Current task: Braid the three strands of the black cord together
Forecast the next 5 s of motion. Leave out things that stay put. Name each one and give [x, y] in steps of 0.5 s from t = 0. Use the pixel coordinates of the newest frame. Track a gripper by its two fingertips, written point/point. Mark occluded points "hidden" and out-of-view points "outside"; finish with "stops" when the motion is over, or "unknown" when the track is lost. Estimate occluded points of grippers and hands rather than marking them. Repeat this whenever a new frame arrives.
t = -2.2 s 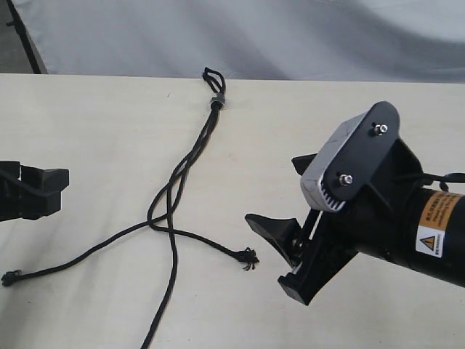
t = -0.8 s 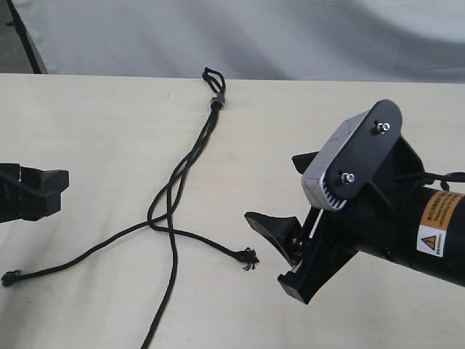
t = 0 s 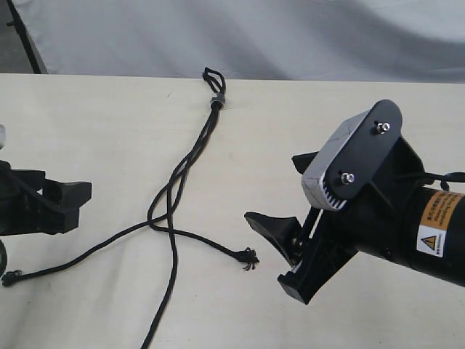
black three-strand cord: [171, 204] [171, 204] [171, 204] [171, 204] [171, 204] [171, 204] [179, 204] [179, 201] [179, 200] [179, 200] [187, 205]
robot's left gripper: [47, 179]/[91, 190] [53, 203]/[97, 213] [37, 212]/[84, 227] [85, 271]/[127, 286] [143, 291]/[181, 319] [151, 310]/[166, 321] [143, 318]/[144, 319] [122, 256]/[122, 258] [113, 239]/[114, 241] [113, 247]/[114, 248] [100, 241]/[143, 272]
robot's right gripper: [254, 217]/[298, 164] [253, 217]/[298, 165] [255, 221]/[299, 168] [259, 232]/[302, 179] [260, 233]/[302, 180] [260, 233]/[302, 181] [260, 234]/[303, 181] [261, 237]/[303, 183] stops

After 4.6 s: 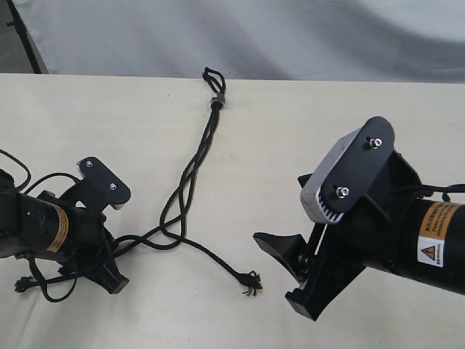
black three-strand cord: [179, 200] [189, 206] stops
robot's left gripper: [114, 248]/[115, 249] [96, 242]/[148, 272] [85, 234]/[142, 262] [69, 244]/[128, 272] [61, 204]/[126, 231] [67, 186]/[130, 219] [74, 230]/[130, 266] [82, 248]/[135, 285] [88, 250]/[138, 289] [70, 243]/[121, 279] [69, 251]/[120, 288]
robot's right gripper: [262, 238]/[304, 185] [262, 238]/[304, 185] [262, 238]/[304, 185] [262, 238]/[304, 185] [261, 238]/[305, 187] [202, 279]/[251, 234] [201, 264]/[244, 219] [226, 273]/[267, 228] [231, 281]/[271, 236] stops

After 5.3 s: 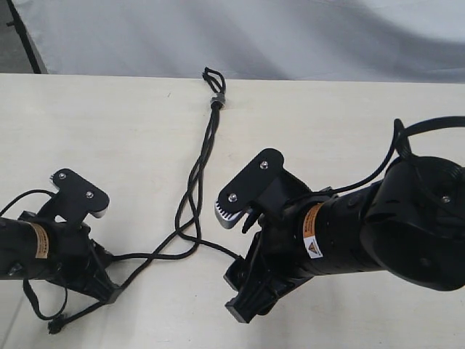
black three-strand cord: [187, 208] [192, 207] [197, 209] [198, 211] [198, 211] [201, 211] [207, 204] [211, 198] [210, 206] [210, 213] [209, 214]
robot's left gripper: [99, 255]/[111, 266] [120, 231]/[121, 233] [115, 203]/[148, 238] outside/[46, 156] outside/[51, 151] outside/[51, 150] outside/[52, 151] outside/[53, 154] outside/[54, 153] outside/[53, 154] [60, 164]/[111, 189]
robot's right gripper: [231, 281]/[271, 235] [231, 280]/[270, 234] [229, 279]/[271, 235] [124, 328]/[179, 283] [110, 319]/[169, 294] [116, 305]/[174, 288] [165, 297]/[167, 295] [203, 229]/[203, 227] [194, 295]/[194, 293] [207, 327]/[211, 306] [229, 257]/[252, 197]

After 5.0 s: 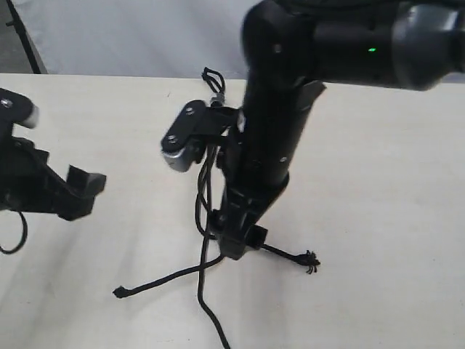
robot's left gripper: [51, 160]/[103, 181] [129, 224]/[166, 271] [144, 263]/[168, 301] [149, 289]/[150, 291] [156, 332]/[157, 335] [155, 333]/[157, 335] [155, 325]/[156, 327] [153, 325]/[154, 328] [153, 325]/[154, 328] [153, 325]/[154, 328] [137, 308]/[157, 348]
robot's right gripper: [222, 258]/[245, 198] [255, 260]/[284, 210] [253, 276]/[281, 228] [273, 261]/[274, 259] [281, 274]/[282, 272] [281, 276]/[282, 274] [279, 283]/[286, 274] [236, 314]/[262, 273] outside/[228, 312] [181, 332]/[221, 297] outside/[216, 312]

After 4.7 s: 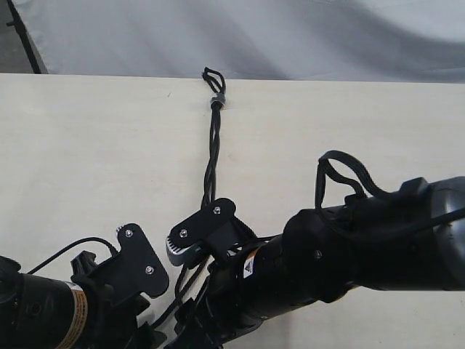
black three-strand cord: [209, 222] [209, 221] [208, 222] [208, 222] [209, 222] [210, 222] [209, 223] [209, 221] [208, 215] [207, 208] [201, 212]
robot's left gripper: [146, 311]/[161, 343] [120, 298]/[143, 334] [110, 287]/[139, 316] [91, 278]/[123, 302] [100, 288]/[133, 310] [122, 306]/[150, 333] [123, 325]/outside [133, 340]/[134, 343] [125, 342]/[126, 342] stops
robot's right gripper: [181, 332]/[221, 296] outside/[219, 320] outside/[213, 319] [182, 335]/[193, 322] [220, 302]/[221, 300] [221, 300]/[222, 298] [221, 299]/[222, 298] [221, 299]/[222, 298] [236, 274]/[236, 272] [248, 219]/[249, 217] [256, 233]/[257, 231]

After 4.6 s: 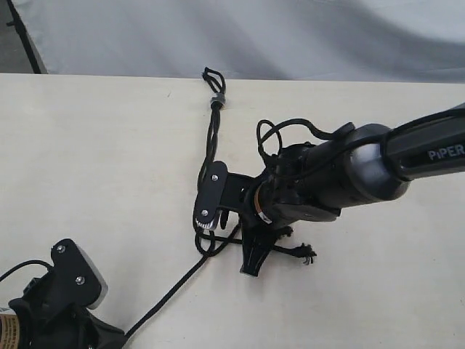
black three-strand cord: [207, 207] [200, 213] [193, 218] [194, 219] [196, 219] [195, 220] [195, 222] [195, 223] [199, 223] [202, 224] [205, 224]
robot's right gripper: [250, 225]/[250, 224] [259, 247]/[260, 246] [233, 297]/[233, 296] [240, 260]/[240, 259] [241, 265]/[242, 262] [219, 279]/[236, 230] [225, 323]/[243, 285] [208, 333]/[217, 316] outside [167, 321]/[187, 275] [223, 305]/[242, 272]

